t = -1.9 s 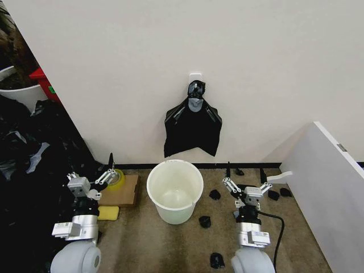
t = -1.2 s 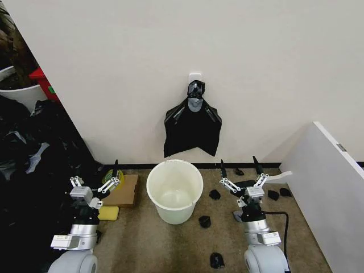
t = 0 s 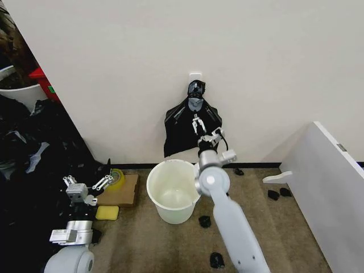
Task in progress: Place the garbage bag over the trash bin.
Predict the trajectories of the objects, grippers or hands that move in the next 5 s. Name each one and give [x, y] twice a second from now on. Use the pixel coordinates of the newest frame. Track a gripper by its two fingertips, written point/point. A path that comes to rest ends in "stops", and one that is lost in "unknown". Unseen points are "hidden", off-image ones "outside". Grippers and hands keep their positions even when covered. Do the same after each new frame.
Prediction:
black and grey garbage bag: [194, 121] [194, 121] [194, 121] [194, 121] [194, 121] [194, 121] [192, 127] [190, 134] [190, 144] [193, 140] [193, 135]
robot's left gripper: [79, 161]/[108, 161] [80, 162]/[109, 162] [79, 164]/[108, 164] [79, 165]/[107, 165] [78, 169]/[107, 168] [77, 169]/[106, 168] [75, 168]/[104, 168] [78, 169]/[107, 168] stops
robot's right gripper: [203, 125]/[196, 111] [203, 110]/[200, 105] [198, 106]/[198, 106] [198, 111]/[197, 110] [199, 110]/[195, 102] [196, 105]/[195, 103] [189, 117]/[189, 117] [192, 158]/[192, 158] [181, 205]/[181, 205] [188, 195]/[186, 198] [206, 157]/[193, 164]

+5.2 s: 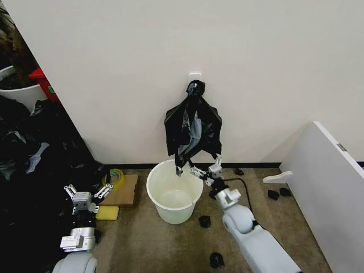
black and grey garbage bag: [193, 135] [193, 134] [193, 134] [192, 134] [192, 133] [189, 131] [188, 131] [184, 132] [176, 136] [170, 141] [173, 142]
robot's left gripper: [78, 170]/[107, 170] [76, 169]/[105, 169] [77, 168]/[106, 168] [78, 169]/[106, 168] [110, 149]/[136, 155] [140, 140]/[159, 153] [157, 133]/[169, 143] [156, 136]/[159, 138] [141, 137]/[141, 137] [133, 149]/[133, 149] [139, 147]/[139, 147]
robot's right gripper: [207, 149]/[189, 157] [196, 147]/[182, 153] [192, 144]/[187, 145] [195, 146]/[195, 146] [195, 139]/[195, 139] [190, 142]/[190, 142] [187, 143]/[187, 143] [188, 144]/[188, 144] [196, 165]/[196, 165] [201, 176]/[200, 176] [195, 161]/[185, 164]

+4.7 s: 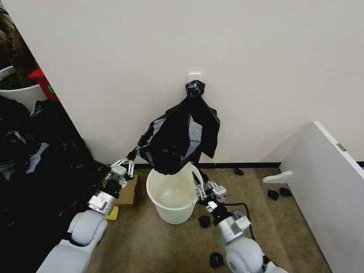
black and grey garbage bag: [172, 142] [174, 142] [175, 142] [175, 141] [175, 142] [175, 147] [175, 151] [174, 162] [174, 173] [175, 176] [175, 177]
robot's left gripper: [136, 149]/[136, 149] [142, 147]/[142, 147] [142, 146]/[142, 146] [141, 146]/[141, 146] [141, 144]/[141, 144] [129, 149]/[129, 149] [123, 133]/[123, 133] [131, 145]/[131, 145] [145, 165]/[145, 165] [143, 175]/[143, 175] [138, 165]/[138, 165]
robot's right gripper: [198, 171]/[193, 173] [199, 154]/[185, 157] [202, 152]/[185, 153] [193, 149]/[186, 149] [189, 152]/[189, 152] [191, 180]/[191, 180] [195, 164]/[195, 164] [192, 167]/[192, 167] [192, 171]/[192, 171] [186, 188]/[186, 188] [190, 176]/[190, 176]

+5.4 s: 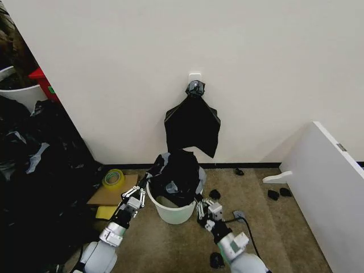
black and grey garbage bag: [175, 177] [173, 183] [172, 190] [173, 195] [173, 197] [170, 195] [166, 194] [168, 191] [168, 191] [166, 191] [164, 194]
robot's left gripper: [147, 176]/[147, 176] [131, 183]/[132, 183] [131, 197]/[131, 197] [133, 201]/[133, 201] [135, 200]/[135, 200] [132, 195]/[136, 198] [110, 191]/[127, 200] [117, 186]/[137, 195] [121, 182]/[136, 197] [103, 168]/[120, 182] [118, 175]/[134, 187]
robot's right gripper: [192, 191]/[192, 191] [198, 206]/[198, 206] [202, 212]/[202, 212] [204, 213]/[204, 213] [203, 208]/[203, 208] [204, 207]/[201, 210] [219, 199]/[207, 218] [226, 172]/[206, 178] [211, 164]/[194, 169] [197, 158]/[183, 164] [192, 169]/[187, 171]

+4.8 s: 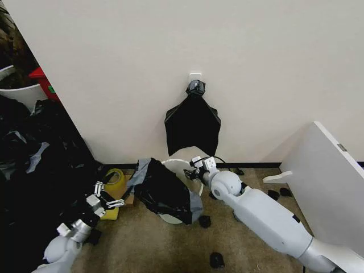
black and grey garbage bag: [164, 191] [163, 198] [166, 214] [177, 192] [176, 198] [176, 195] [177, 194] [179, 194] [180, 194] [182, 195] [184, 196]
white plastic trash bin: [175, 191] [175, 197] [181, 215] [195, 198] [193, 204] stops
robot's left gripper: [115, 174]/[131, 187] [126, 175]/[142, 189] [131, 173]/[147, 186] [125, 172]/[141, 187] [123, 173]/[141, 188] [126, 176]/[144, 190] [121, 177]/[141, 189] [117, 167]/[139, 176] [141, 172]/[160, 183] [157, 185]/[176, 192] [159, 183]/[178, 186]
robot's right gripper: [192, 166]/[184, 170] [196, 177]/[195, 177] [209, 202]/[209, 201] [219, 195]/[219, 195] [217, 209]/[216, 208] [217, 184]/[203, 179] [208, 184]/[188, 185] [202, 188]/[194, 188] [205, 184]/[205, 184] [209, 187]/[209, 187] [206, 187]/[206, 187]

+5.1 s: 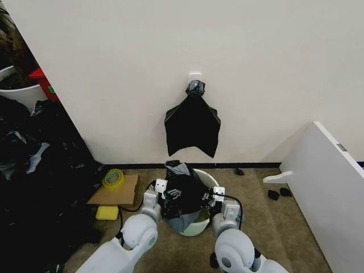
black and grey garbage bag: [184, 196] [184, 196] [183, 197] [183, 198] [184, 175] [186, 176] [182, 178] [176, 173] [176, 167] stops
white plastic trash bin: [191, 202] [191, 202] [190, 205] [189, 204] [170, 201] [179, 191] [179, 181] [174, 176] [173, 169] stops
robot's left gripper: [161, 181]/[179, 184] [165, 183]/[178, 187] [166, 191]/[171, 192] [162, 193]/[164, 193] [153, 177]/[154, 178] [161, 166]/[162, 166] [158, 160]/[159, 161] [146, 162]/[147, 162] [146, 159]/[147, 159] stops
robot's right gripper: [205, 188]/[205, 188] [204, 188]/[204, 188] [204, 188]/[204, 188] [204, 184]/[204, 184] [216, 163]/[216, 163] [223, 183]/[223, 183] [210, 202]/[210, 202] [207, 200]/[200, 197] [196, 204]/[181, 196] [193, 194]/[182, 183] [188, 186]/[183, 181]

